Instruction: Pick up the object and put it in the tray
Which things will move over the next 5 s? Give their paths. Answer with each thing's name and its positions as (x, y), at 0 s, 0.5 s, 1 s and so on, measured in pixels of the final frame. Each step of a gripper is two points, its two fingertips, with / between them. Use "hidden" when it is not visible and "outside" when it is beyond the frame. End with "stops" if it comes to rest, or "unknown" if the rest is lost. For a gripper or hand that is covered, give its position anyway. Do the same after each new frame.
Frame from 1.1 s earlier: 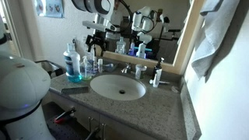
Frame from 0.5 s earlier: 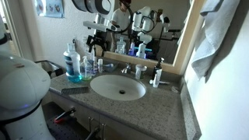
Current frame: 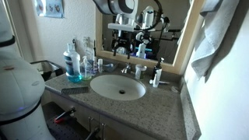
white toothpaste tube: (157, 78) (157, 78) (157, 78) (157, 78) (157, 78) (157, 78) (157, 78) (151, 70) (146, 62) (137, 52) (127, 46)
gripper: (128, 59)/(115, 56) (153, 62)/(139, 59) (155, 64)/(142, 61) (159, 68)/(147, 64) (164, 71)/(153, 67) (165, 71)/(156, 68) (161, 71)/(159, 70) (160, 71)/(160, 71) (152, 59)/(152, 59) (141, 42)/(141, 42) (129, 38)/(128, 38)

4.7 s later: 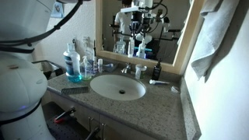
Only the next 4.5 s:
white toothpaste tube: (131, 47) (124, 46) (117, 47) (111, 49) (109, 52) (108, 55) (107, 56) (108, 62) (109, 64) (109, 64)
gripper: (134, 40)/(134, 40) (126, 38)/(125, 38) (118, 39)/(118, 39) (113, 42)/(113, 41) (110, 44)/(110, 44) (109, 48)/(109, 48) (108, 50)/(108, 50) (110, 50)/(106, 49) (113, 48)/(105, 46) (118, 43)/(110, 41)

